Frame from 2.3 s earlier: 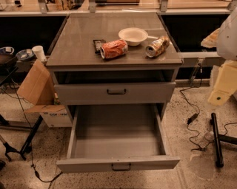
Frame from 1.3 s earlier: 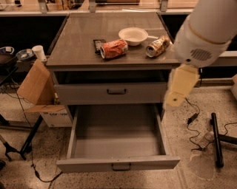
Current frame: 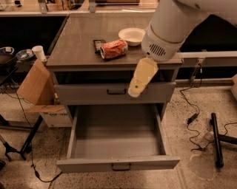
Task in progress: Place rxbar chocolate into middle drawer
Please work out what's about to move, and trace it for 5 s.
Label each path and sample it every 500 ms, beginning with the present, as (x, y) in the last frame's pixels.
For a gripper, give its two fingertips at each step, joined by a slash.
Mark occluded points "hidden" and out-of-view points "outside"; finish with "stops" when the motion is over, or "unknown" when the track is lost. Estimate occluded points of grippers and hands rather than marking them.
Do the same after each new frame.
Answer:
robot gripper with yellow fingers: (133, 96)/(147, 42) (125, 78)/(144, 36) (115, 61)/(140, 32) (106, 58)/(140, 35) (97, 54)/(141, 38) (91, 52)/(141, 40) (86, 50)/(135, 41) (77, 44)/(126, 41) (73, 38)/(121, 37) (70, 33)/(116, 32) (66, 33)/(111, 29)

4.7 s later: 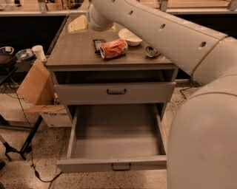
robot gripper with yellow fingers: (69, 32)/(115, 30) (64, 33)/(109, 29) (61, 38)/(104, 30) (62, 43)/(103, 34) (64, 45)/(104, 36) (68, 46)/(106, 36) (73, 47)/(109, 35) (76, 49)/(112, 37) (78, 51)/(113, 38) (79, 52)/(114, 39) (81, 53)/(113, 41)

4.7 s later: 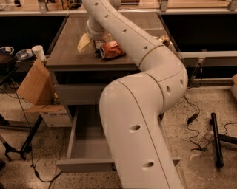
black chocolate rxbar: (100, 47) (100, 47) (99, 47) (98, 46) (98, 42) (97, 38) (97, 32) (98, 27) (104, 28) (111, 29) (117, 27)
robot gripper with yellow fingers: (80, 52)/(114, 40) (82, 54)/(113, 42) (86, 53)/(109, 43) (90, 50)/(105, 42) (90, 45)/(105, 39) (91, 41)/(104, 35) (90, 35)/(103, 29) (91, 30)/(105, 24) (97, 31)/(110, 25) (104, 31)/(118, 26) (110, 30)/(124, 24)

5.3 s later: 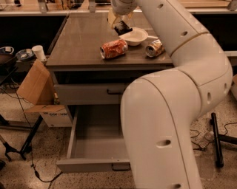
black chocolate rxbar: (120, 26) (124, 27) (126, 33) (128, 46) (134, 69) (138, 90) (137, 109) (129, 122) (123, 129) (119, 136) (120, 142)
robot gripper with yellow fingers: (113, 28)/(127, 23) (115, 28)/(130, 24) (117, 34)/(132, 30) (120, 46)/(135, 43) (126, 68)/(139, 65) (131, 87)/(143, 85) (130, 106)/(142, 105) (123, 119)/(134, 118) (117, 126)/(128, 127) (114, 132)/(125, 133) (114, 138)/(125, 140)

